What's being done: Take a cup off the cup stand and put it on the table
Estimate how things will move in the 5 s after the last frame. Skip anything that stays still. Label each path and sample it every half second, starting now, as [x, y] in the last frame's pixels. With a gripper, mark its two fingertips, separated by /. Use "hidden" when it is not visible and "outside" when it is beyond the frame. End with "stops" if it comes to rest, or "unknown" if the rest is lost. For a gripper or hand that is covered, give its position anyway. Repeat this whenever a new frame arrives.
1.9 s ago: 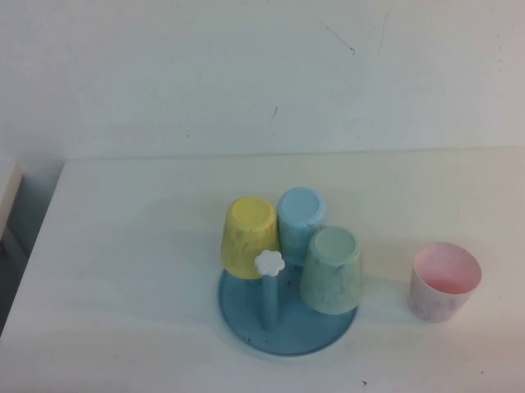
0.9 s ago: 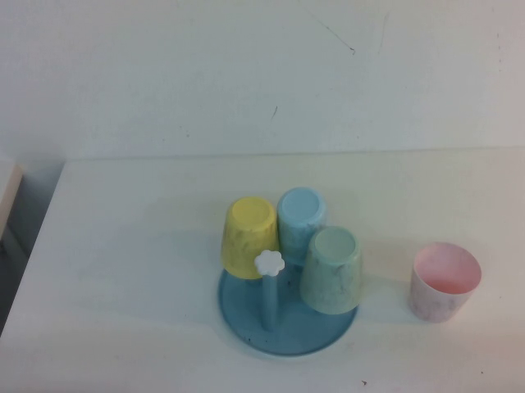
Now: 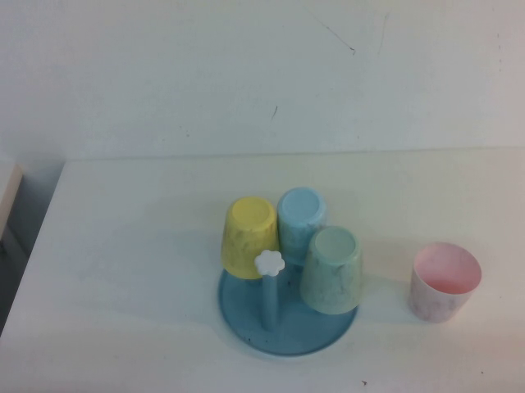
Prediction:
robot's left gripper: outside outside outside outside outside outside [12, 314]/[12, 314] [95, 239]/[95, 239] [210, 189]/[211, 189] [249, 190]/[287, 215] [237, 216]/[278, 236]

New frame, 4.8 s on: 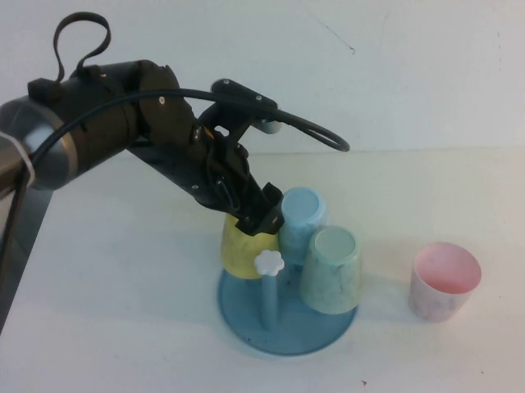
yellow cup: [250, 237] [259, 233] [313, 191] [430, 143] [523, 123] hidden hidden [523, 153] [523, 215] [472, 204] [474, 233]
robot's left gripper: [238, 203]/[278, 225] [239, 222]/[274, 240] [244, 180]/[282, 198] [420, 78]/[466, 53] outside outside [467, 104]/[523, 94] [309, 144]/[310, 145] [210, 235]/[210, 235] [158, 341]/[158, 341] [152, 326]/[152, 326]
robot's right gripper: outside outside outside outside outside outside outside outside outside [465, 250]/[466, 249] [461, 277]/[462, 276]

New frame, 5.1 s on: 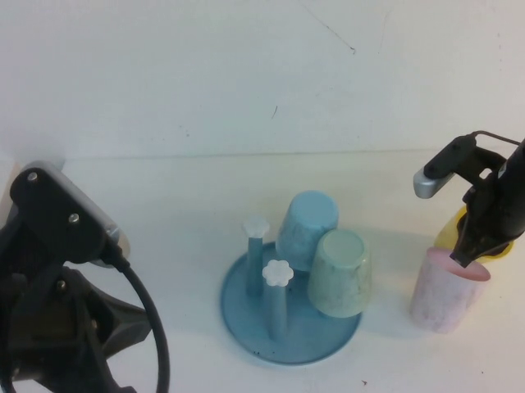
yellow cup: [474, 238] [466, 248] stops
pink cup: [448, 289] [439, 309] [435, 306] [434, 304] stops
robot's left gripper: [152, 326]/[152, 326] [154, 324]/[154, 324] [164, 324]/[164, 324] [169, 284]/[169, 284] [126, 271]/[126, 272] [116, 367]/[116, 367] [121, 387]/[121, 387] outside [4, 297]/[4, 297] outside outside
robot's right gripper: [460, 279]/[462, 277] [466, 247]/[467, 245] [465, 246]/[466, 245] [500, 183]/[500, 183] outside outside [409, 252]/[410, 252] outside stops

